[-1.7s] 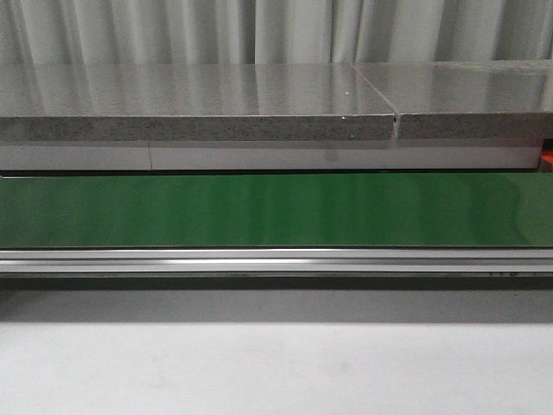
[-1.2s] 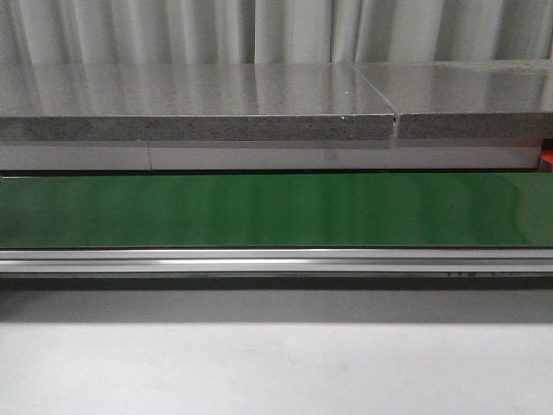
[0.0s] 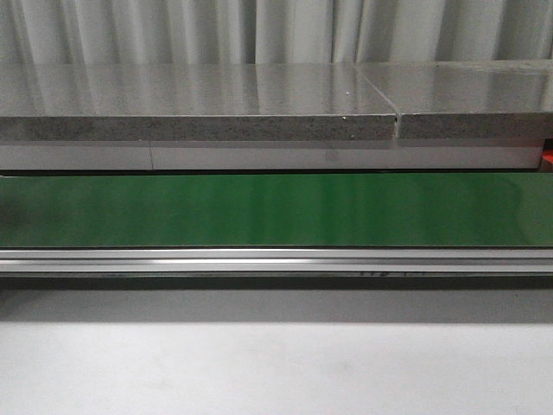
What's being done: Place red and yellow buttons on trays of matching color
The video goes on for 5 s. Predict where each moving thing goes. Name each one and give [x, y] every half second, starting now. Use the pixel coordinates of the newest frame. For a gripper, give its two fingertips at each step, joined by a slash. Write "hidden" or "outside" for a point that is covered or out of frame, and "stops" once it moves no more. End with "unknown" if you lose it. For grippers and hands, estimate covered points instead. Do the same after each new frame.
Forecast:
red mushroom push button: hidden hidden [17, 176] [43, 176] [74, 176] [107, 176] [139, 176] [172, 176] [206, 175] [239, 175] [270, 175]

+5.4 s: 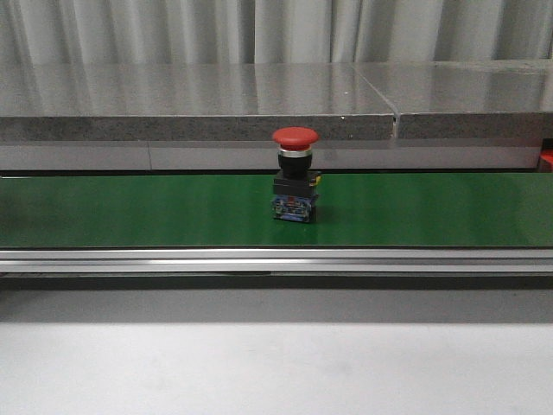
red mushroom push button: [296, 175] [328, 174] [361, 174] [395, 174] [429, 174] [464, 174] [498, 174] [524, 173] hidden hidden hidden
yellow mushroom push button: hidden hidden [3, 174] [24, 173] [52, 172] [83, 172] [115, 172] [146, 172] [180, 172] [213, 171] [246, 171]
robot's left gripper: outside outside outside/[34, 107] outside outside outside outside stops

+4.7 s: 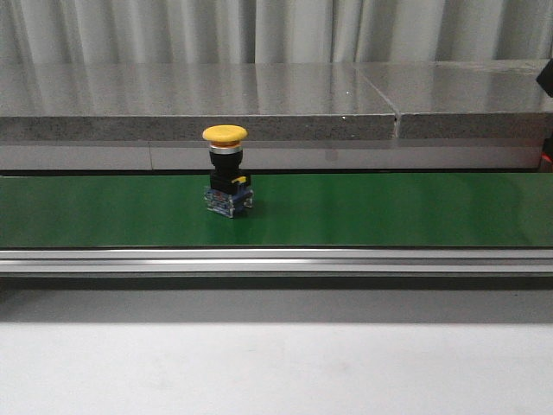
yellow mushroom push button: [227, 171] [259, 171] [291, 170] [322, 170] [353, 170] [385, 169] [419, 169] [456, 169] [485, 168] [508, 165] [531, 162]
robot's right gripper: outside outside outside outside outside outside outside outside [551, 115]/outside [514, 151]/outside [518, 169]/[548, 166]

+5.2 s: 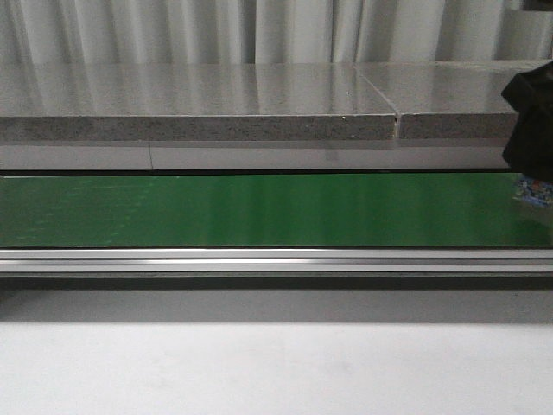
robot's right gripper: [524, 153]/outside outside outside outside outside outside outside outside outside outside outside

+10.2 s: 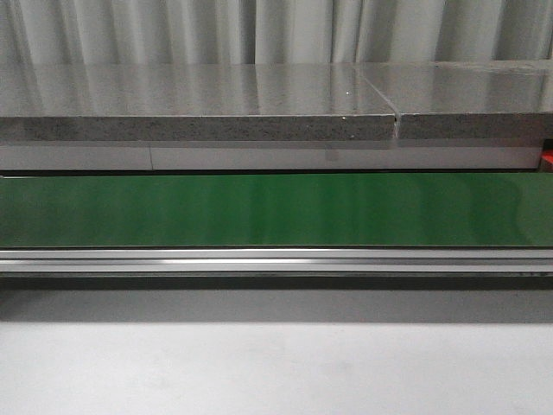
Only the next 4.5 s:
red mushroom push button: hidden hidden hidden hidden hidden hidden [31, 174] [62, 174] [96, 173] [130, 173]

